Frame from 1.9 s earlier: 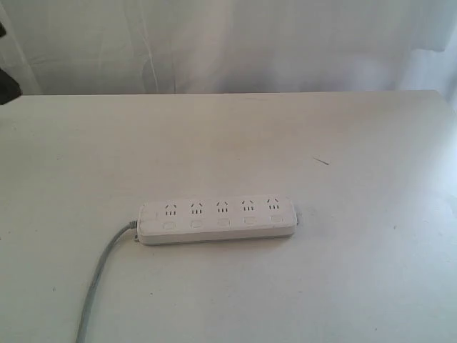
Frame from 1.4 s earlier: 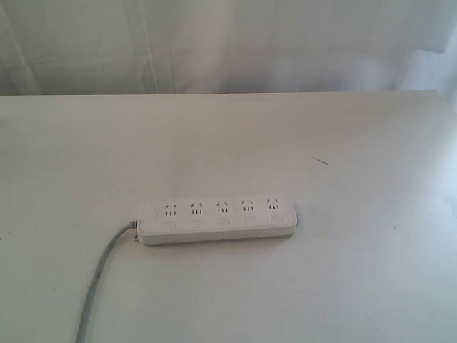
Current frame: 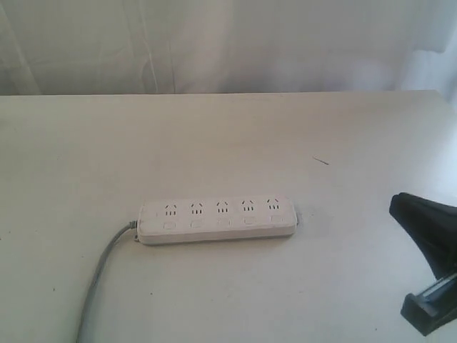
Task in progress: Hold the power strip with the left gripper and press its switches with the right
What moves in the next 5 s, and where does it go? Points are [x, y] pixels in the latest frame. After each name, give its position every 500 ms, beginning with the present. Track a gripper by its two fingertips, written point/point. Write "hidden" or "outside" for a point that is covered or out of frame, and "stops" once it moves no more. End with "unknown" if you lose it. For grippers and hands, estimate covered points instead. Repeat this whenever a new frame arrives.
robot's right gripper: [385, 205]/[385, 205] [401, 219]/[401, 219] [434, 205]/[435, 205] outside outside outside outside outside stops

